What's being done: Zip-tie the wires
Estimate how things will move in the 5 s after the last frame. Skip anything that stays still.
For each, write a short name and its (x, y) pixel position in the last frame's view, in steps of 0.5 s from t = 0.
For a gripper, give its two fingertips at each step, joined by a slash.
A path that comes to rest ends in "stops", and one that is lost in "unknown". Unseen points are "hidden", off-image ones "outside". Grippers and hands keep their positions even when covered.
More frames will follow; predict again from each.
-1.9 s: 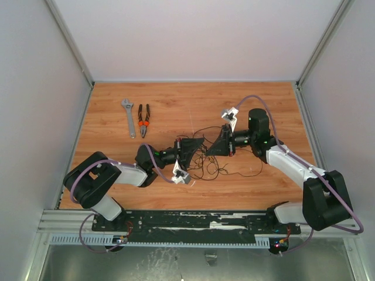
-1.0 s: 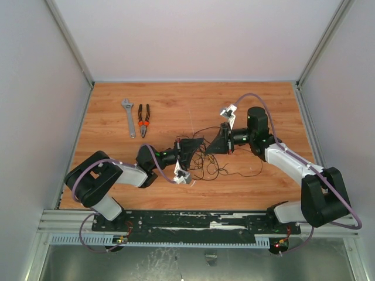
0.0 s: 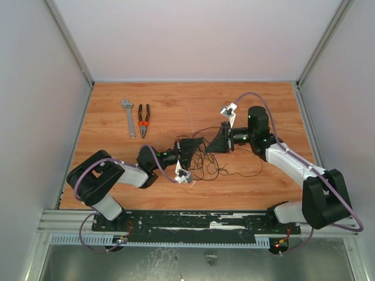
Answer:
left gripper: (203, 138)/(202, 140) (203, 138)/(202, 140) (203, 138)/(202, 140) (203, 138)/(202, 140) (203, 138)/(202, 140) (203, 137)/(203, 139) (204, 138)/(203, 140) (203, 137)/(203, 139) (203, 137)/(203, 140) (203, 137)/(203, 140) (201, 146)/(201, 148)

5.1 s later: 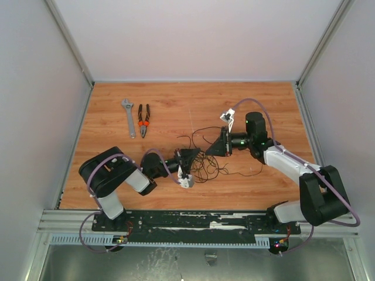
right gripper: (205, 153)/(206, 155) (207, 150)/(205, 156) (205, 150)/(202, 156) (203, 150)/(200, 157) (202, 150)/(199, 157) (202, 151)/(199, 157) (202, 151)/(199, 157) (201, 152)/(199, 156) (200, 153)/(200, 156) stops

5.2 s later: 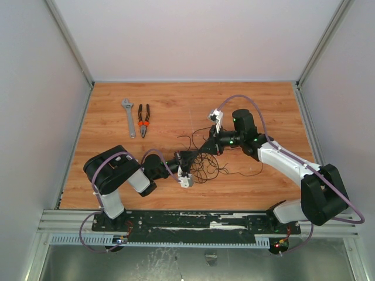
right gripper: (198, 150)/(199, 152) (197, 148)/(197, 150) (197, 143)/(196, 147) (199, 143)/(197, 151) (202, 150)/(198, 158) stops

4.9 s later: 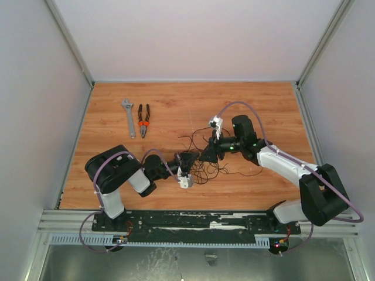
left gripper: (199, 153)/(199, 155) (199, 153)/(199, 155) (199, 153)/(199, 155) (199, 153)/(199, 155) (199, 153)/(199, 155) (199, 153)/(199, 155) (199, 153)/(199, 155) (197, 152)/(197, 154) (191, 148)/(193, 153) (184, 144)/(189, 151) (176, 137)/(184, 146)
right gripper: (202, 153)/(199, 160) (201, 153)/(198, 159) (200, 156)/(199, 159) (200, 156)/(199, 159) (200, 156)/(199, 159) (199, 157)/(199, 159) (199, 156)/(199, 158) (199, 155)/(199, 157) (199, 154)/(199, 155) (199, 152)/(199, 154) (199, 149)/(199, 151)

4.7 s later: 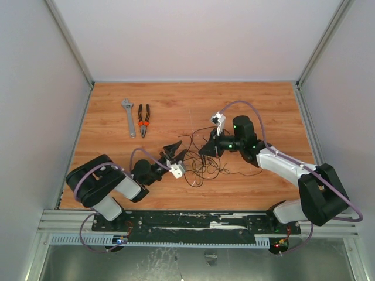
left gripper: (182, 142)/(187, 150) (171, 134)/(182, 143) (167, 133)/(182, 142) (186, 149)/(197, 156) (194, 150)/(202, 155) (203, 151)/(207, 153) (206, 150)/(209, 152) (206, 149)/(209, 151) stops
right gripper: (199, 152)/(199, 153) (200, 148)/(200, 149) (201, 145)/(202, 146) (203, 145)/(204, 146) stops

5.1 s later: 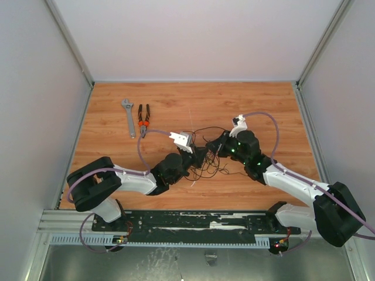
tangle of thin dark wires: (206, 159) (206, 159) (206, 159) (206, 158) (207, 157) (207, 156) (207, 156) (207, 155) (205, 154) (205, 152) (204, 151)
black zip tie: (205, 155) (205, 154) (205, 154) (205, 152) (202, 148) (199, 144) (195, 141) (189, 139) (185, 133) (185, 125) (185, 117)
left gripper: (206, 148)/(208, 149) (206, 148)/(207, 150) (206, 150)/(207, 152) (205, 151)/(206, 153) (202, 150)/(203, 151) (199, 148)/(201, 150) (195, 147)/(196, 149) (189, 146)/(190, 147) (185, 140)/(186, 142) (184, 132)/(185, 134) (183, 125)/(185, 127)
right gripper: (206, 144)/(206, 146) (205, 143)/(206, 145) (206, 143)/(206, 145) (205, 141)/(206, 143) (203, 134)/(204, 136) (202, 127)/(202, 129) (205, 122)/(209, 128) (214, 117)/(222, 130) (214, 119)/(225, 134) (209, 121)/(222, 136) (204, 123)/(219, 138)

